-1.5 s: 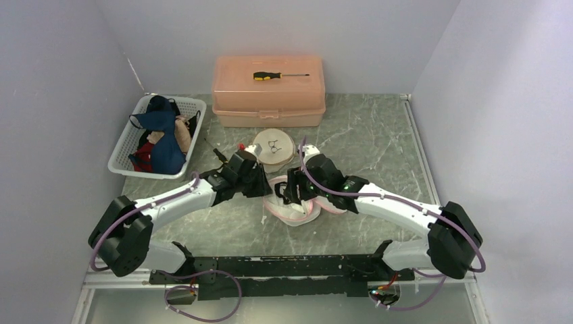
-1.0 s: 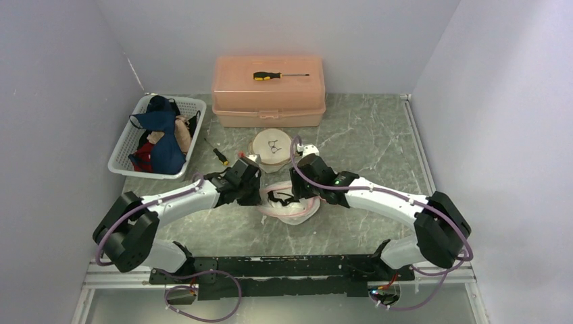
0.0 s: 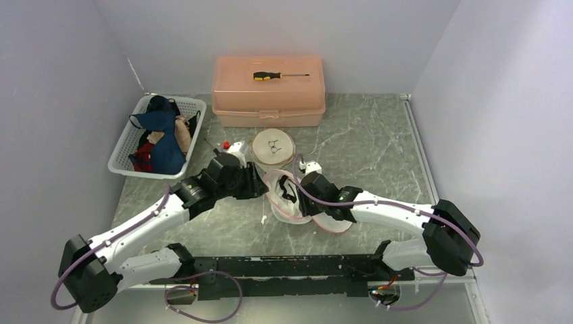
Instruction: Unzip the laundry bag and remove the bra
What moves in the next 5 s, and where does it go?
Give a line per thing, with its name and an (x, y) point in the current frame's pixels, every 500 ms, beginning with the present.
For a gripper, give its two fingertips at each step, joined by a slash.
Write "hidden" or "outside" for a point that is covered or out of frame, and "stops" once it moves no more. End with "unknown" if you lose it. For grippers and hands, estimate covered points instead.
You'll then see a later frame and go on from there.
white bra with black straps: (286, 192) (287, 193) (289, 194) (288, 195) (286, 196) (283, 196) (284, 195) (288, 192) (291, 193) (294, 201) (295, 200)
robot's left gripper: (259, 190)/(268, 189) (278, 182)/(288, 183) (275, 182)/(286, 183) (275, 182)/(289, 184) (272, 185)/(288, 189) (271, 183)/(292, 189) (272, 188)/(289, 193) (283, 189)/(283, 189) (285, 187)/(285, 188) (292, 196)/(292, 196) (293, 195)/(293, 195)
robot's right gripper: (300, 207)/(308, 205) (299, 202)/(315, 197) (305, 190)/(313, 188) (306, 186)/(307, 186) (305, 187)/(306, 187) (305, 188)/(305, 187) (305, 189)/(305, 188) (309, 187)/(309, 187) (317, 181)/(317, 181) stops

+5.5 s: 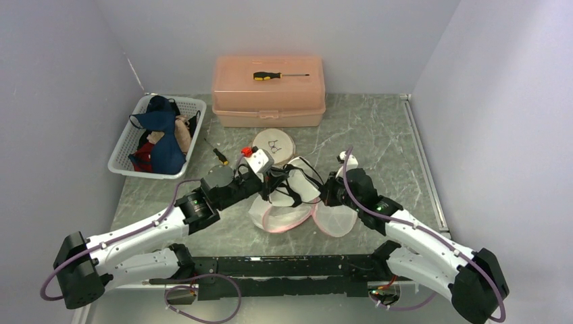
white bra with black straps: (294, 183) (286, 164) (261, 135) (204, 104) (174, 104) (178, 101) (185, 96) (180, 84) (181, 97) (182, 114) (179, 119)
robot's left gripper: (289, 173)/(289, 173) (280, 160)/(280, 160) (247, 124)/(247, 124) (190, 93)/(190, 93) (162, 100)/(162, 100) (163, 98)/(163, 98) (176, 91)/(176, 91) (181, 86)/(181, 86) (169, 96)/(169, 96) (167, 107)/(167, 107) (162, 126)/(169, 120)
robot's right gripper: (317, 191)/(317, 191) (315, 190)/(330, 189) (329, 177)/(347, 175) (325, 182)/(341, 180) (323, 189)/(337, 185) (323, 189)/(337, 185) (305, 179)/(321, 175) (302, 168)/(311, 162) (312, 180)/(326, 174) (313, 185)/(329, 178) (315, 187)/(331, 180)

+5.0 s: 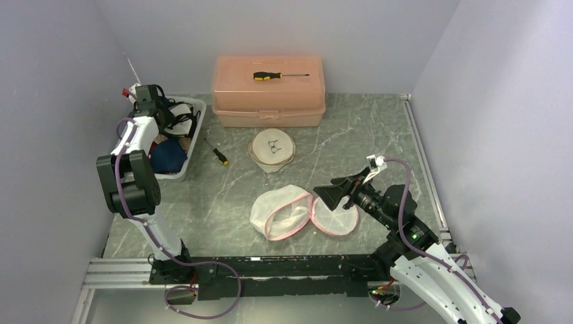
white mesh laundry bag with pink trim: (303, 213) (303, 213) (303, 213) (303, 213) (303, 213) (303, 213) (303, 213) (303, 213) (302, 212) (301, 210) (305, 189)
robot's left gripper: (161, 126)/(170, 119) (152, 109)/(166, 95) (185, 109)/(187, 107) (179, 132)/(180, 130) (172, 133)/(178, 125) (186, 126)/(206, 116) (256, 180)/(277, 192) (265, 199)/(281, 212) (270, 207)/(275, 211) (275, 206)/(276, 207) (272, 194)/(272, 194)
robot's right gripper: (315, 187)/(331, 180) (316, 187)/(332, 180) (317, 189)/(334, 181) (320, 190)/(336, 182) (320, 190)/(338, 182) (326, 179)/(346, 176) (322, 191)/(343, 193) (335, 195)/(356, 206) (347, 205)/(365, 221) (344, 213)/(353, 220) (349, 179)/(350, 179)

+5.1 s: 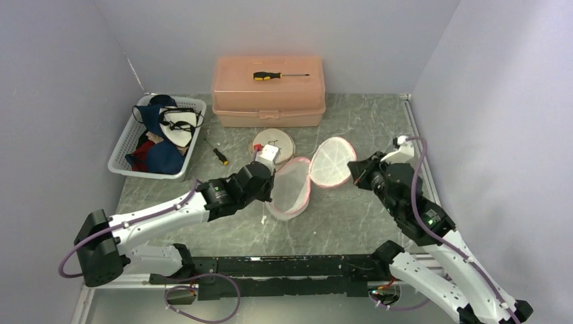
white mesh laundry bag with pink trim: (308, 178) (306, 180) (305, 182) (306, 182) (303, 182) (301, 180) (301, 178) (298, 183) (295, 189) (291, 195) (289, 196)
robot's left gripper: (273, 185)/(273, 185) (270, 175)/(270, 175) (264, 179)/(264, 179) (256, 182)/(269, 184) (256, 164)/(281, 170) (316, 175)/(332, 201) (333, 172)/(344, 188) (336, 175)/(336, 175) (315, 176)/(315, 176) (294, 182)/(294, 182) (282, 193)/(282, 193)
robot's right gripper: (350, 163)/(350, 163) (341, 158)/(341, 158) (350, 154)/(350, 154) (346, 161)/(347, 161) (344, 162)/(344, 162) (344, 160)/(344, 160) (343, 159)/(344, 158) (335, 160)/(352, 159) (343, 159)/(370, 161) (323, 173)/(344, 173) (313, 186)/(331, 184)

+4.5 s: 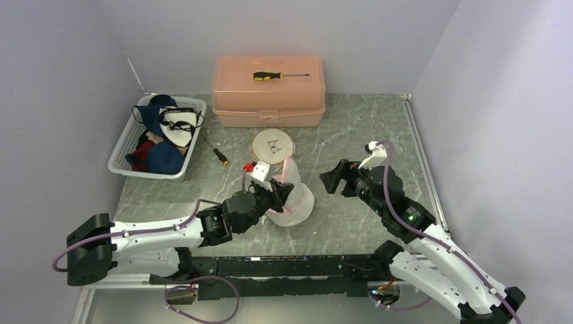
robot's left gripper: (293, 184)/(293, 184) (281, 193)/(281, 193) (278, 191)/(278, 191) (264, 198)/(273, 198) (269, 195)/(269, 195) (279, 194)/(279, 194) (284, 196)/(284, 196) (269, 190)/(278, 193) (260, 189)/(267, 191) (277, 190)/(277, 190) (272, 199)/(272, 199)
robot's right gripper: (321, 174)/(343, 174) (312, 187)/(330, 185) (306, 198)/(321, 195) stops

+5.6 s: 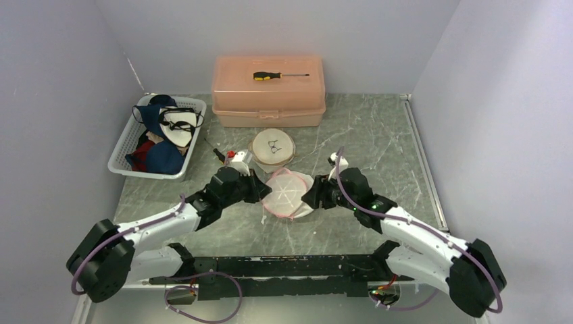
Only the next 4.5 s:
white mesh laundry bag with pink trim: (288, 193) (289, 193) (292, 194) (295, 192) (295, 190) (295, 189) (295, 189) (296, 188) (300, 184) (292, 184)
robot's left gripper: (271, 189)/(271, 189) (264, 192)/(264, 192) (262, 195)/(262, 195) (265, 196)/(266, 196) (268, 188)/(276, 187) (265, 189)/(273, 187) (265, 188)/(273, 185) (261, 191)/(269, 189) (260, 192)/(268, 189) (256, 190)/(264, 188)
robot's right gripper: (302, 197)/(314, 195) (278, 184)/(287, 181) (294, 198)/(302, 196) (296, 198)/(306, 196) (304, 188)/(319, 186) (314, 191)/(327, 193) (308, 190)/(319, 195) (303, 192)/(314, 198) (303, 186)/(304, 186) (298, 182)/(298, 182)

